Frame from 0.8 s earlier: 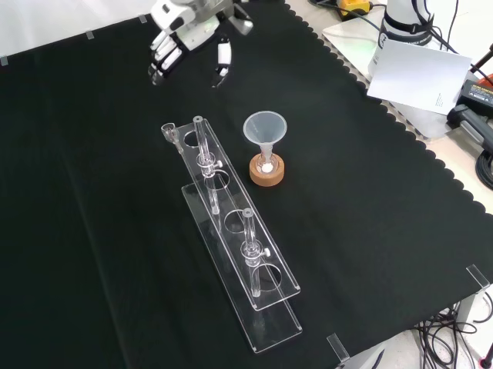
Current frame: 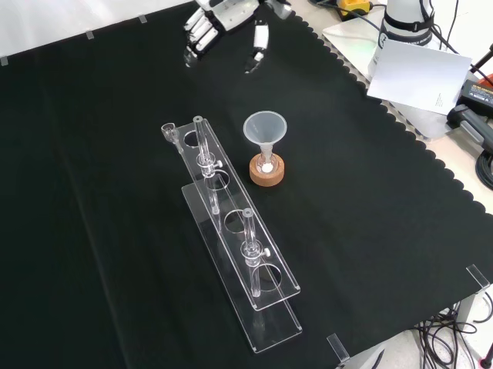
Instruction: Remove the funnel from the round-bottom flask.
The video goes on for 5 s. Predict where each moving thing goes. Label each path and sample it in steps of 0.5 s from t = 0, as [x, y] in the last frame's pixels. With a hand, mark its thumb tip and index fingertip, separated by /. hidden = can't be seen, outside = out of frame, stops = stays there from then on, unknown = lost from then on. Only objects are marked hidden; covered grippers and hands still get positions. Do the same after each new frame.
white five-fingered robot hand: [247, 72]/[190, 65] [271, 86]/[209, 84] [294, 101]/[229, 102] [312, 114]/[245, 120] [310, 121]/[243, 131] [309, 128]/[242, 143] [304, 128]/[243, 147] [301, 132]/[244, 152] [300, 133]/[245, 154] [294, 132]/[242, 151] [298, 130]/[250, 142]

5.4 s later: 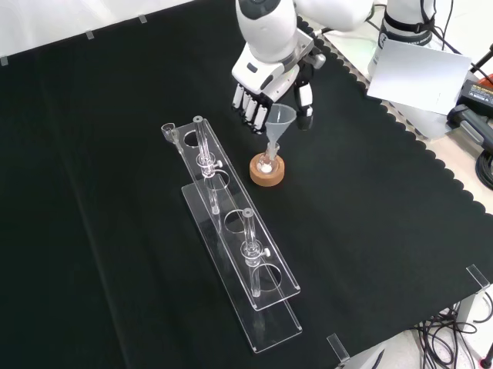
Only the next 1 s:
translucent plastic funnel: [277, 122] [276, 117] [276, 106]
white five-fingered robot hand: [304, 128]/[260, 132] [304, 121]/[260, 127] [306, 113]/[260, 119]

